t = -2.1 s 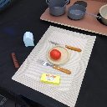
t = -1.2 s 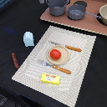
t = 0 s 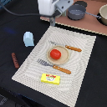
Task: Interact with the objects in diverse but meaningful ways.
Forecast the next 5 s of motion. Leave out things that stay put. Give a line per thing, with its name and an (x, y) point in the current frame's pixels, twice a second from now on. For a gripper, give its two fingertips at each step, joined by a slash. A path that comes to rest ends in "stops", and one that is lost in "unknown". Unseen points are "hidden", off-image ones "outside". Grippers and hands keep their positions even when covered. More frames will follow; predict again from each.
red tomato: (56, 54) (56, 54) (56, 54) (56, 54) (56, 54) (56, 54) (56, 54) hidden hidden hidden (66, 40)
gripper: (54, 22)/(64, 14) (53, 38)/(63, 29) (53, 45)/(64, 36) (53, 50)/(63, 41) (53, 53)/(61, 43) (52, 56)/(60, 46) (53, 58)/(60, 48) (52, 59)/(60, 49) (54, 57)/(58, 51) (58, 56)/(63, 50) (67, 43)/(72, 36)

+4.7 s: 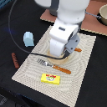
red tomato: (62, 48) (69, 35) (79, 19) (84, 9) (83, 3) (81, 1) (81, 1) (81, 3) (80, 7) (79, 11) (79, 11)
gripper: (62, 52)/(66, 46) (70, 35)/(75, 28) (78, 20)/(81, 14) (84, 10)/(85, 4) (84, 4)/outside (82, 2)/outside (82, 3)/outside (82, 5)/(81, 0) (82, 8)/(81, 1) (83, 8)/outside outside

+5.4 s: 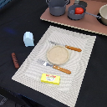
gripper: outside (70, 6)/outside (61, 12)/(69, 5) (54, 18)/(63, 11) (47, 25)/(56, 18) (37, 25)/(49, 19) (29, 24)/(41, 18) (29, 27)/(37, 18) (31, 29)/(34, 19) (32, 34)/(34, 23) (30, 37)/(32, 27)

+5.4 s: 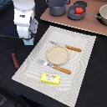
light blue milk carton: (28, 38) (28, 38) (29, 38) (32, 37) (40, 32) (49, 26) (60, 19) (67, 19) (71, 25) (71, 31) (69, 33)
gripper: (28, 38)/(31, 29) (28, 40)/(30, 31) (28, 41)/(30, 34) (31, 40)/(33, 34) (40, 32)/(41, 27) (50, 26)/(50, 21) (61, 20)/(59, 15) (69, 20)/(67, 14) (75, 26)/(73, 20) (72, 34)/(70, 28) (71, 35)/(69, 29)

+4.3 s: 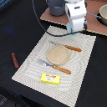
light blue milk carton: (72, 29) (69, 33) (69, 34) stops
gripper: (74, 31)/(72, 25) (71, 35)/(68, 30) (74, 34)/(72, 25) (72, 29)/(71, 19) (66, 27)/(67, 17) (60, 31)/(62, 20) (55, 42)/(59, 29) (54, 58)/(59, 43) (52, 71)/(58, 55) (51, 74)/(57, 58) (52, 80)/(58, 63)

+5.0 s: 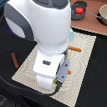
yellow butter box: (50, 79) hidden hidden hidden (50, 82) (51, 82) hidden hidden hidden hidden hidden
gripper: (52, 80)/(58, 63) (52, 82)/(58, 66) (48, 85)/(54, 70) (45, 87)/(52, 72) (45, 86)/(50, 75) (47, 84)/(49, 78) (45, 84)/(49, 77) (44, 75)/(49, 67) (49, 65)/(52, 57) (50, 59)/(54, 51) (52, 53)/(55, 46)

